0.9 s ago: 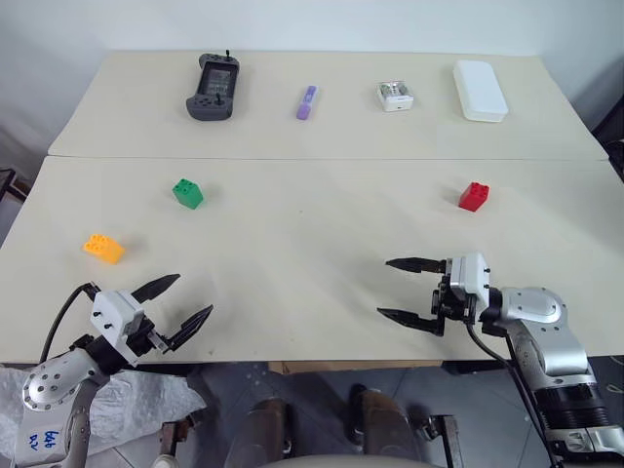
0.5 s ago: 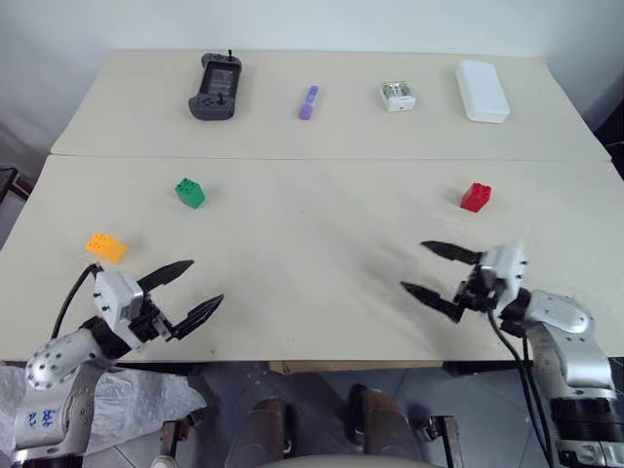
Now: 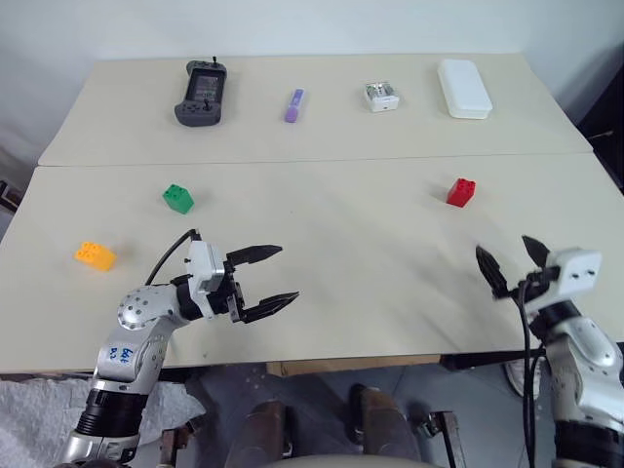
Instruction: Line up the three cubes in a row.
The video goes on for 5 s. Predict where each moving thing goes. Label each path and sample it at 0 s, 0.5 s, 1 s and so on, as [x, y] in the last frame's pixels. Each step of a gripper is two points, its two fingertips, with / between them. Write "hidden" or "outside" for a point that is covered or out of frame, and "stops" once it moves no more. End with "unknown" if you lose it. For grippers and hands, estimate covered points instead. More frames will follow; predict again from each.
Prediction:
red toy block: [461, 192] [471, 197] [432, 219] [394, 241] [371, 243] [367, 250] [368, 252] [372, 252] stops
green toy block: [178, 199] [186, 196] [182, 197] [178, 198] [177, 198] [177, 198] [181, 197] [186, 195] [184, 197] [189, 195] [228, 196]
left gripper: [283, 249]/[299, 292] [280, 251]/[298, 293] [270, 252]/[289, 295] [260, 254]/[280, 297] [255, 263]/[275, 305] [229, 262]/[254, 301] [121, 284]/[166, 293] [71, 297]/[121, 292] [130, 198]/[174, 206] [180, 178]/[212, 187] [222, 184]/[243, 197]
right gripper: [523, 235]/[478, 246] [497, 171]/[467, 167] [440, 200]/[423, 207] [382, 230]/[379, 247] [355, 233]/[356, 252] [367, 201]/[367, 241] [410, 205]/[398, 245] [417, 221]/[402, 262] [412, 217]/[396, 260] [414, 218]/[396, 261] [424, 217]/[405, 262]

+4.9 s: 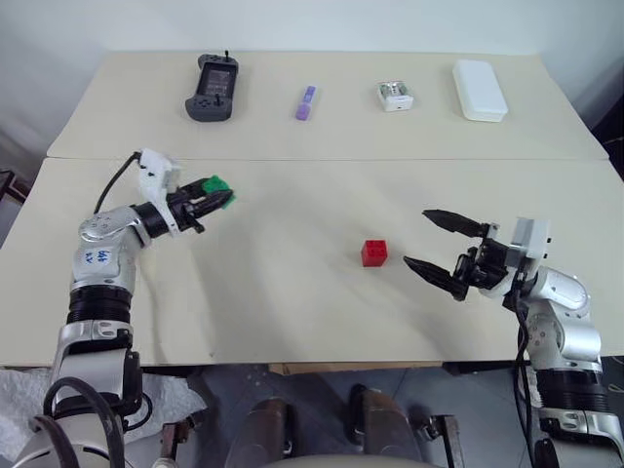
green toy block: [218, 191] [267, 216] [315, 242] [321, 246] [323, 247] [325, 248] [320, 249] [318, 249] stops
yellow toy block: hidden hidden [110, 245] [106, 248] [108, 247] [110, 246] [101, 251] [121, 252] [174, 249] [227, 247] [265, 248]
left gripper: [212, 178]/[234, 191] [266, 204]/[280, 221] [320, 230]/[325, 251] [335, 226]/[331, 265] [156, 279]/[185, 287] [2, 334]/[56, 315] [59, 251]/[105, 257] [108, 239]/[133, 243] [157, 229]/[174, 245] [206, 219]/[216, 246] [222, 218]/[229, 255]
right gripper: [422, 213]/[403, 257] [431, 234]/[414, 279] [439, 256]/[425, 301] [436, 261]/[421, 307] [395, 240]/[386, 289] [361, 223]/[357, 275] [365, 224]/[359, 275] [379, 236]/[373, 287] [392, 240]/[384, 292] [405, 245]/[395, 296] [424, 246]/[414, 297]

